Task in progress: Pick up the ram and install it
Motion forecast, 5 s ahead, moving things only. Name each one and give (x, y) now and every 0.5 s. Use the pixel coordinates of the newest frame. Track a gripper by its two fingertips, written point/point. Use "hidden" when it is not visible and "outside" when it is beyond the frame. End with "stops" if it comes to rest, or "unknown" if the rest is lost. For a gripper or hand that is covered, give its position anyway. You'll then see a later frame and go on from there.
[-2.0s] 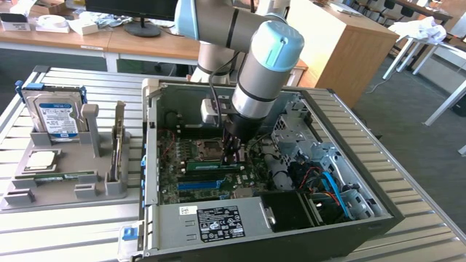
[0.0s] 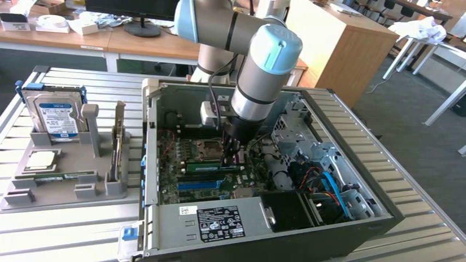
gripper: (224, 164)/(224, 165) (224, 164)/(224, 165) (223, 161)/(225, 168) (223, 161)/(225, 168) (224, 159)/(225, 166) (228, 145)/(230, 152) (230, 140)/(232, 147) (231, 135)/(233, 142) (232, 131)/(234, 138) (233, 127)/(235, 135) (233, 127)/(235, 134)

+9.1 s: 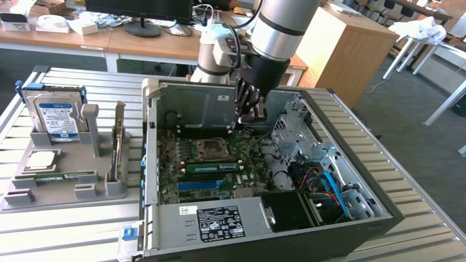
gripper: (237, 127)/(237, 128) (239, 128)/(239, 128) (242, 128)/(242, 128) (245, 128)/(245, 128) (245, 128)/(245, 128) (245, 128)/(245, 128) (245, 131)/(245, 131) (245, 133)/(245, 133) (244, 136)/(244, 136) (244, 138)/(244, 138) (244, 140)/(244, 140)

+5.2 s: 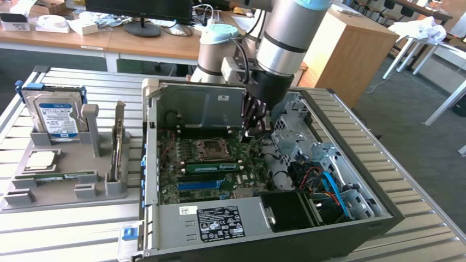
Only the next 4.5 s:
gripper: (243, 141)/(243, 142) (243, 144)/(243, 144) (243, 147)/(243, 147) (242, 149)/(242, 149) (241, 152)/(241, 152) (241, 154)/(241, 154) (240, 156)/(240, 156) (240, 158)/(240, 158) stops

